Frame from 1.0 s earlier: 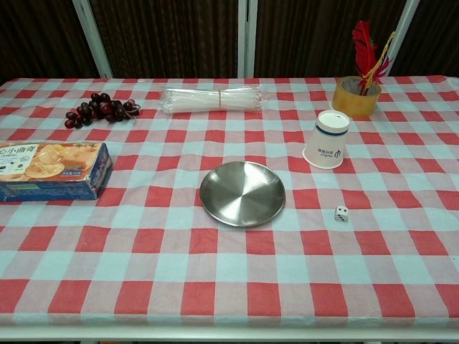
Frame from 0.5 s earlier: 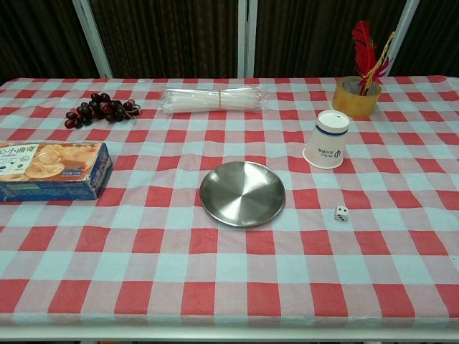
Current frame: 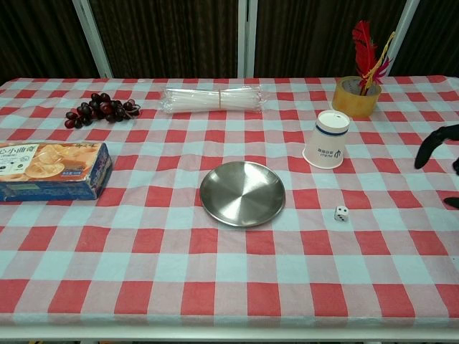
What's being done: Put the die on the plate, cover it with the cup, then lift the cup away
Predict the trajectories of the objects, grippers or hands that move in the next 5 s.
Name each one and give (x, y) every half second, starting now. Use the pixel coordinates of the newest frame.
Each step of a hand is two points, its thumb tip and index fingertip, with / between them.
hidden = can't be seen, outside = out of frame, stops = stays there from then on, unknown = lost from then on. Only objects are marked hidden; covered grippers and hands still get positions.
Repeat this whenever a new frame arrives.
white die: (341, 214) (341, 213) (340, 212) (314, 205) (251, 190) (237, 196) (237, 196) (237, 196) (237, 196) hidden hidden
white paper cup: (327, 140) (327, 140) (327, 140) (327, 140) (327, 140) (327, 140) (327, 140) (324, 138) (317, 134) (271, 160) (245, 174)
black and silver robot hand: (445, 201)/(418, 166) (352, 220)/(333, 200) (345, 217)/(328, 203) (319, 210)/(306, 199) (256, 195)/(244, 183) (286, 161)/(259, 108) (346, 121)/(333, 56) (344, 137)/(338, 92) (323, 134)/(317, 102) (274, 165)/(258, 138) (248, 181)/(229, 155)

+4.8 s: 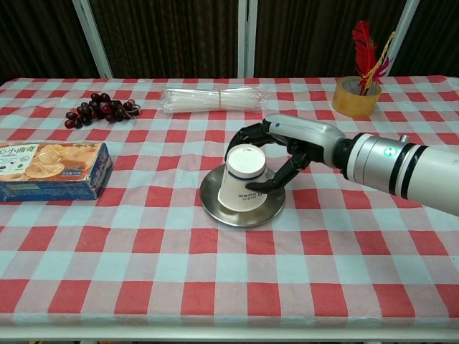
white paper cup: (244, 178) (247, 167) (246, 170) (245, 171) (245, 174) (245, 176) (243, 175) (243, 175) (251, 159) (269, 142) (312, 141)
black and silver robot hand: (247, 186)/(227, 160) (249, 173)/(233, 148) (247, 176)/(232, 151) (247, 176)/(230, 152) (248, 179)/(230, 155) (248, 182)/(229, 157) (246, 180)/(227, 155) (245, 180)/(227, 156) (254, 164)/(235, 139) (274, 147)/(255, 118) (317, 140)/(302, 97)

